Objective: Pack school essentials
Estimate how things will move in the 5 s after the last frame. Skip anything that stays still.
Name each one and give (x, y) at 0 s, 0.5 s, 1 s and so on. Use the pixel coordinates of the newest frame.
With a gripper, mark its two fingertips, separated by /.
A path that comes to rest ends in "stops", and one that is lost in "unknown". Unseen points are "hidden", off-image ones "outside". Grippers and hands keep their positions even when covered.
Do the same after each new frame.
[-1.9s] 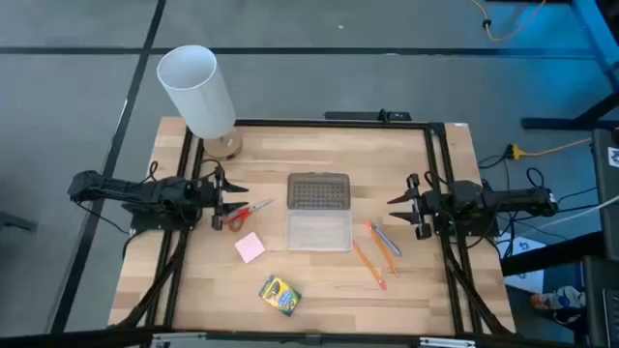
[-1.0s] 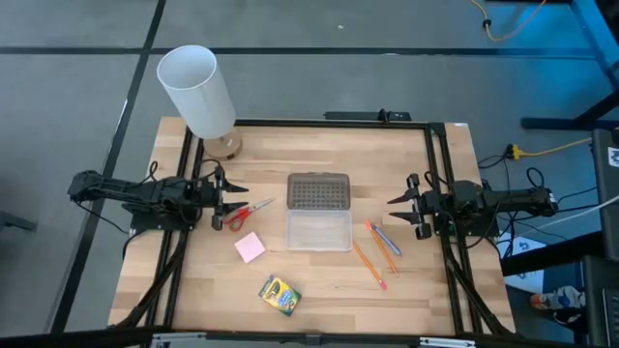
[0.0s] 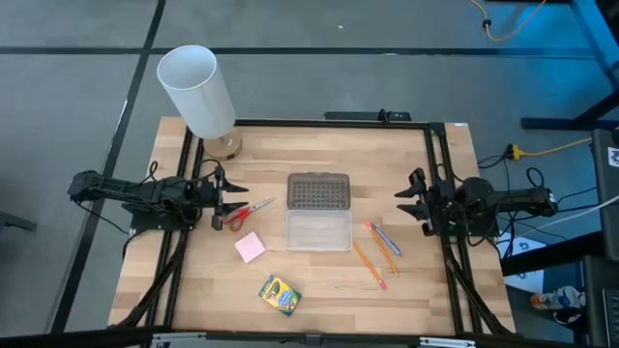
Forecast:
robot's left gripper: (249, 192)/(249, 203) (249, 190)/(249, 202) (247, 188)/(247, 200) (222, 167)/(223, 180) (238, 152)/(241, 163) (258, 147)/(263, 159) (262, 166)/(266, 177) stops
robot's right gripper: (397, 205)/(395, 195) (398, 202)/(395, 193) (394, 201)/(393, 191) (417, 167)/(417, 157) (395, 160)/(399, 153) (400, 198)/(406, 190) (394, 219)/(405, 210) (386, 233)/(399, 226) (392, 244)/(404, 237) (384, 246)/(396, 240) (383, 246)/(395, 240)

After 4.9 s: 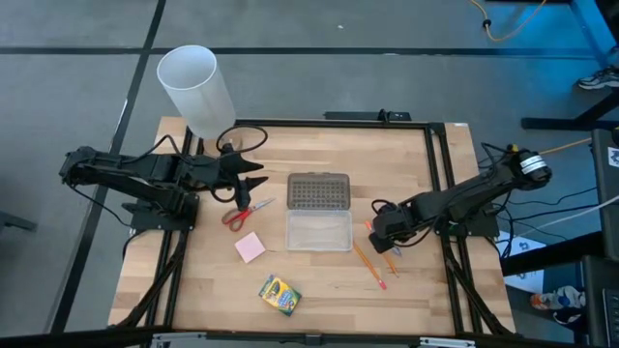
blue pen: (386, 239) (386, 239) (386, 239) (386, 239) (385, 239) (385, 240) hidden (336, 220) (326, 227) (320, 232) (318, 235)
robot's right gripper: (383, 246)/(396, 240) (382, 244)/(395, 238) (385, 245)/(398, 238) (387, 244)/(395, 240) (390, 242)/(392, 241) (391, 242)/(393, 241) (368, 235)/(369, 233) (335, 228)/(336, 226) (330, 229)/(332, 226) (332, 228)/(336, 223) (387, 219)/(393, 215)

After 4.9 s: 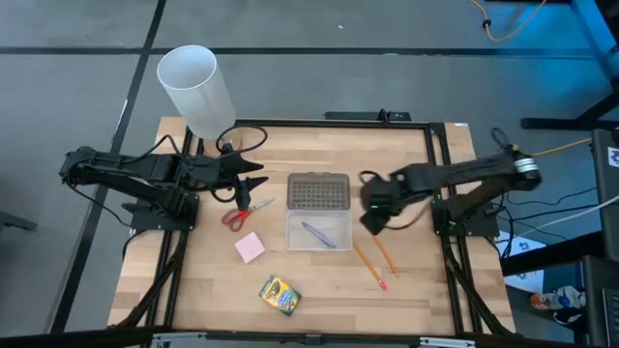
orange pencil: (382, 248) (382, 248) (382, 248) (382, 248) (381, 248) (376, 244) (364, 245) (369, 251) (374, 252) stops
robot's right gripper: (379, 217)/(384, 212) (376, 232)/(382, 230) (372, 234)/(378, 232) (369, 232)/(375, 229) (374, 233)/(375, 232) (374, 232)/(375, 231) (334, 205)/(334, 205) (364, 197)/(364, 197) (378, 234)/(379, 234) (381, 234)/(389, 235) (379, 232)/(391, 235)

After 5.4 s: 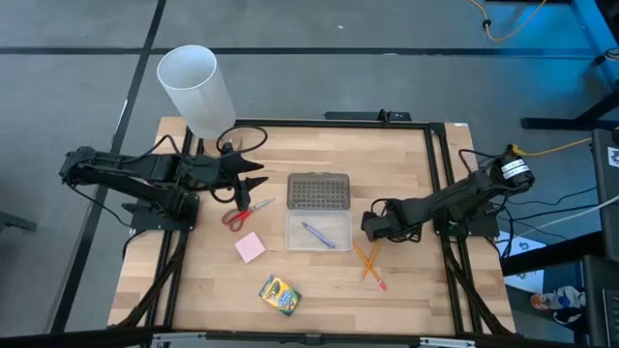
orange pencil: (374, 252) (374, 252) (378, 252) (370, 243) (342, 223) (321, 223) (321, 226) (319, 229) (316, 235) stops
robot's right gripper: (379, 230)/(390, 233) (381, 234)/(388, 235) (383, 235)/(385, 235) (365, 220)/(366, 220) (326, 191)/(327, 190) (304, 209)/(304, 207) (301, 218)/(302, 214) (296, 217)/(298, 212) (294, 207)/(297, 202) (345, 213)/(348, 206) (387, 228)/(391, 221)

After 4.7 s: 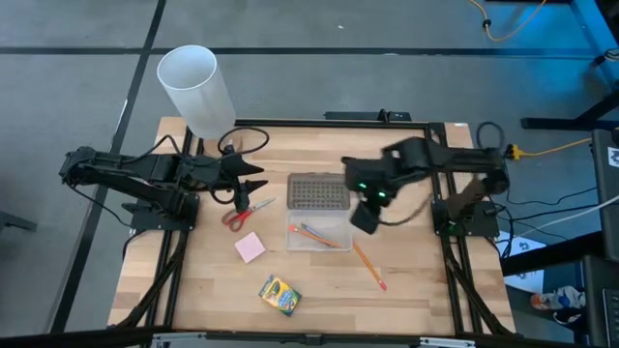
orange pencil: (369, 265) (369, 265) (369, 265) (369, 265) (369, 265) (369, 265) (372, 261) (365, 243) (341, 222) (320, 219) (322, 226)
robot's right gripper: (362, 218)/(366, 211) (386, 239)/(391, 232) (370, 265)/(374, 260) (383, 294)/(388, 289) (382, 288)/(388, 284) (380, 287)/(386, 283) (386, 285)/(387, 285) (388, 271)/(389, 271) (352, 243)/(353, 242) (339, 241)/(340, 240) (338, 243)/(343, 236)

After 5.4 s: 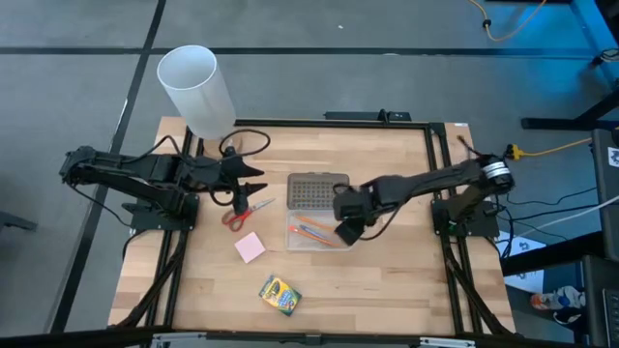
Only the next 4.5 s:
red-handled scissors: (246, 214) (246, 214) (246, 214) (246, 214) (247, 214) (247, 214) (247, 212) (246, 207) (275, 215) (305, 223)
robot's left gripper: (264, 175)/(267, 185) (253, 191)/(257, 200) (240, 214)/(246, 221) (226, 219)/(233, 227) (230, 217)/(236, 225) (232, 221)/(237, 229) (234, 224)/(235, 225) (233, 217)/(234, 217) (272, 216)/(272, 216) (302, 225)/(302, 225)
robot's right gripper: (353, 229)/(361, 222) (405, 193)/(416, 189) (408, 196)/(417, 194) (403, 197)/(412, 195) (396, 197)/(404, 195) (395, 197)/(403, 195) stops

